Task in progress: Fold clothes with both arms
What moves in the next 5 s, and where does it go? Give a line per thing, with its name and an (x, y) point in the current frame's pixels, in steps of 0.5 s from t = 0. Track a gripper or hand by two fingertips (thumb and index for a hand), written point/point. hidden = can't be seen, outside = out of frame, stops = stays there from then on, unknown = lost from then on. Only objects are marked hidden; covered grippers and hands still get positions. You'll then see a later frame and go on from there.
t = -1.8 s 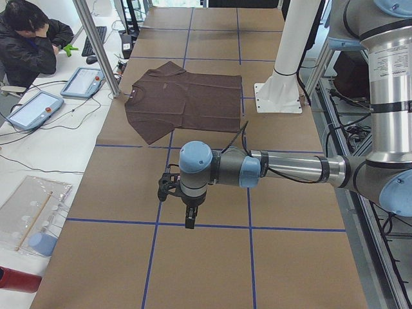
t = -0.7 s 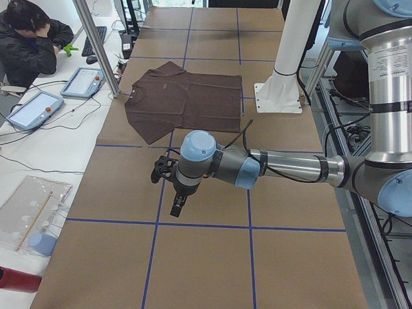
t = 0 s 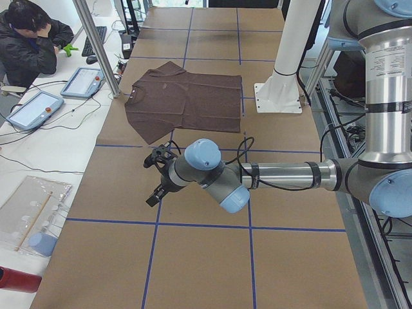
robot's right gripper: (186, 6)/(183, 1) (171, 27)/(170, 21) (165, 48)/(166, 44) (168, 59)/(169, 54) (169, 62)/(170, 57) (169, 63)/(170, 59) (169, 64)/(170, 60) (170, 64)/(170, 61) (168, 62)/(168, 62) (162, 61)/(162, 61) (162, 69)/(163, 69)

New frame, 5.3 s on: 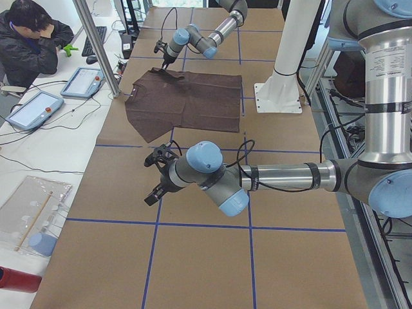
robot's left gripper: (148, 200)/(165, 183) (148, 200)/(165, 183) (141, 190)/(158, 173) (136, 152)/(151, 138) (139, 142)/(147, 127) (138, 144)/(142, 132) (142, 144)/(145, 134) (147, 141)/(150, 132) (149, 142)/(151, 134) stops
robot's right gripper: (162, 72)/(162, 72) (162, 77)/(163, 74) (160, 75)/(162, 67) (158, 53)/(159, 46) (165, 35)/(165, 29) stops

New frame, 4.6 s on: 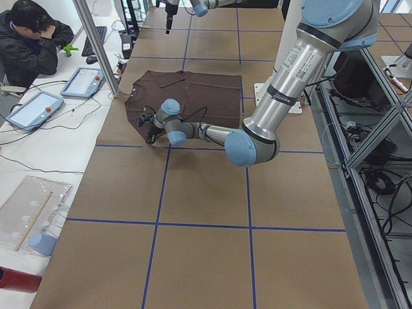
hand on the left: (51, 28)/(52, 24) (49, 27)/(48, 23) (47, 26)/(44, 23) (47, 27)/(45, 23) (48, 27)/(47, 23) (48, 28)/(48, 24) (48, 28)/(48, 24) (49, 28)/(49, 24) stops
robot's left gripper: (148, 143)/(150, 135) (147, 143)/(149, 135) (147, 143)/(149, 136) (147, 143)/(149, 136) (147, 141)/(148, 137) (147, 133)/(147, 133) (148, 120)/(148, 120) (158, 109)/(158, 108) (160, 111)/(161, 106) (163, 111)/(166, 99) (185, 111)/(188, 98)
robot's right gripper: (167, 35)/(167, 28) (167, 35)/(167, 28) (167, 35)/(167, 29) (167, 35)/(167, 28) (167, 35)/(167, 29) (167, 35)/(167, 29) (167, 35)/(168, 29) (167, 35)/(168, 29) (168, 35)/(168, 29) (171, 41)/(172, 35) (197, 57)/(199, 52)

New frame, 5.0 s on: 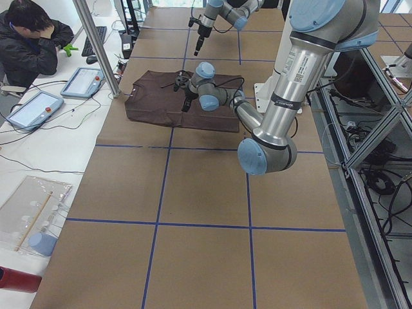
hand on the left: (50, 29)/(51, 25) (51, 29)/(52, 25) (52, 29)/(53, 25) (52, 29)/(53, 25) (53, 29)/(54, 26) (53, 30)/(54, 26) (53, 30)/(55, 26) (49, 28)/(49, 23) (42, 25)/(39, 18) (37, 22)/(31, 14) (38, 26)/(35, 18)
robot's left gripper: (183, 111)/(187, 98) (213, 121)/(215, 107) (230, 129)/(231, 119) (235, 132)/(235, 124) (235, 133)/(235, 125) (235, 130)/(235, 128) (235, 128)/(235, 128) stops
robot's right gripper: (195, 56)/(197, 51) (225, 64)/(227, 60) (231, 64)/(233, 59) (231, 64)/(233, 59) (231, 64)/(233, 59) (231, 64)/(233, 59) (234, 67)/(236, 63) (236, 74)/(237, 70) (236, 77)/(238, 73) stops

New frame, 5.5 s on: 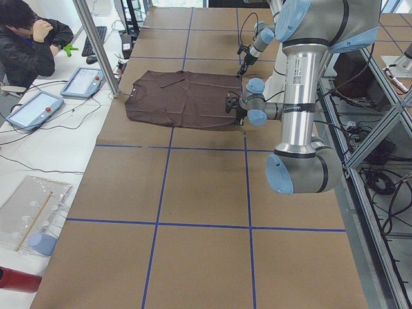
dark brown T-shirt: (185, 100) (187, 98) (190, 95) (194, 95) (199, 97) (199, 99) (195, 100) (191, 101) stops
hand on the left: (42, 26)/(40, 21) (38, 27)/(34, 22) (34, 27)/(28, 23) (33, 27)/(26, 23) (34, 25)/(29, 20) (39, 27)/(37, 22) (47, 31)/(47, 27) (54, 35)/(57, 32) (62, 50)/(65, 48) (64, 55)/(67, 53) (63, 55)/(66, 53)
hand on the right: (55, 50)/(53, 55) (54, 50)/(53, 56) (54, 50)/(52, 56) (53, 50)/(52, 56) (53, 50)/(52, 56) (54, 50)/(53, 56) (54, 50)/(53, 56) (55, 50)/(54, 55) (62, 46)/(65, 52) (73, 45)/(77, 50) (84, 44)/(89, 48)
robot's left gripper: (235, 123)/(235, 123) (236, 123)/(236, 123) (237, 116)/(237, 116) (253, 92)/(253, 91) (247, 84)/(247, 84) (204, 95)/(205, 94) (177, 108)/(177, 108) (167, 117)/(167, 117) (164, 121)/(164, 121) (163, 122)/(163, 121) (168, 118)/(171, 110)
robot's right gripper: (237, 78)/(238, 75) (237, 77)/(237, 76) (238, 67)/(238, 67) (246, 47)/(246, 47) (238, 43)/(239, 43) (217, 49)/(217, 49) (196, 56)/(196, 56) (182, 67)/(182, 67) (178, 72)/(178, 72) (176, 70)/(176, 70) (175, 71)/(178, 67)

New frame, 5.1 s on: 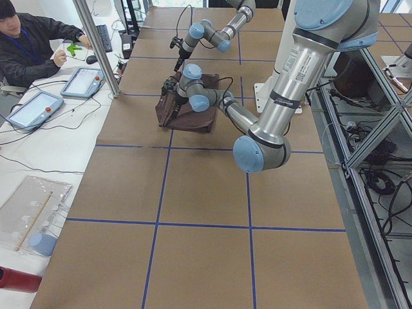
dark brown T-shirt: (189, 103) (189, 103) (189, 103) (187, 105) (185, 108) (183, 111) (177, 113) (170, 116) (164, 119) stops
hand on the left: (63, 55)/(66, 53) (64, 55)/(67, 54) (66, 55)/(68, 54) (64, 52)/(67, 51) (59, 44)/(62, 45) (54, 37)/(58, 38) (48, 33)/(49, 34) (42, 31)/(40, 29) (36, 28)/(30, 25) stops
hand on the right: (86, 44)/(92, 48) (68, 48)/(73, 52) (51, 51)/(53, 56) (43, 52)/(45, 58) (46, 52)/(46, 58) (49, 53)/(48, 58) stops
robot's left gripper: (173, 118)/(177, 107) (199, 126)/(203, 113) (206, 132)/(208, 122) (209, 129)/(210, 125) (210, 126)/(210, 126) (192, 135)/(192, 135) (154, 144)/(154, 144) (129, 137)/(129, 137) (136, 137)/(141, 130) (142, 136)/(150, 124) (143, 136)/(150, 124)
robot's right gripper: (175, 71)/(178, 66) (176, 70)/(180, 63) (176, 70)/(179, 62) (176, 70)/(179, 62) (176, 70)/(179, 62) (176, 70)/(180, 62) (176, 70)/(180, 62) (177, 69)/(180, 61) (176, 73)/(180, 66) (176, 87)/(180, 82) (178, 93)/(182, 89)

